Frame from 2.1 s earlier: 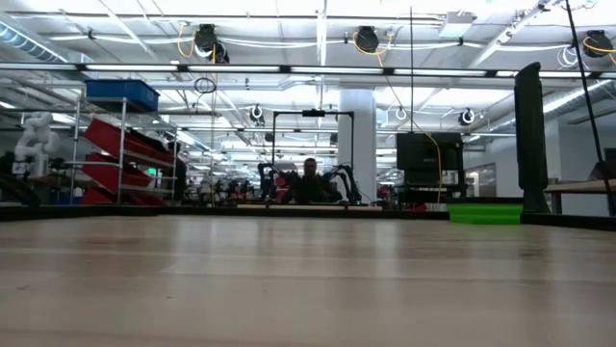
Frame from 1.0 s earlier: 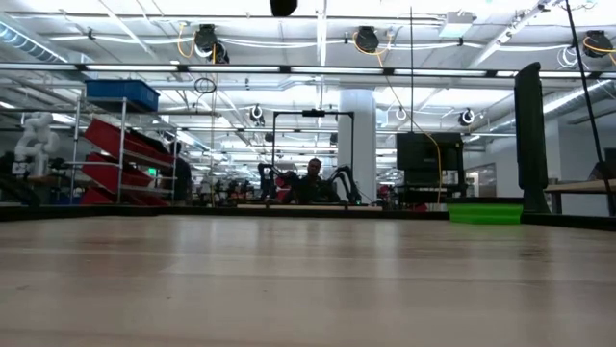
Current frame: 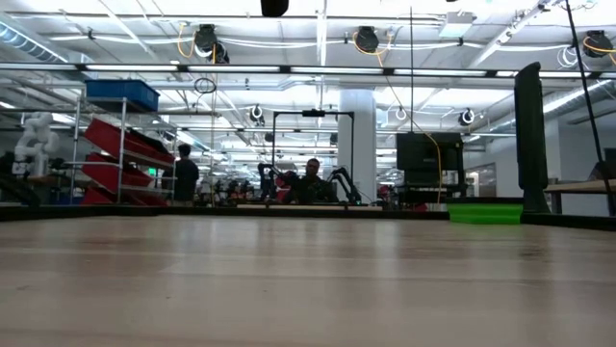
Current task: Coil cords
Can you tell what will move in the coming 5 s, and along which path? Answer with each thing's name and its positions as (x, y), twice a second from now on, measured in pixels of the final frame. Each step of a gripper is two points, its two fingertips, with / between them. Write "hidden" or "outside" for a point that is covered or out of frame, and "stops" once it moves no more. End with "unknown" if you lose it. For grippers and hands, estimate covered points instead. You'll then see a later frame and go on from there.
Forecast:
thin dark red cord: hidden hidden hidden (97, 4) hidden hidden hidden hidden (179, 24) (251, 22) (262, 4)
black robot gripper: outside outside (173, 2)/(170, 0) outside outside outside outside outside outside (244, 9)/(238, 1) outside

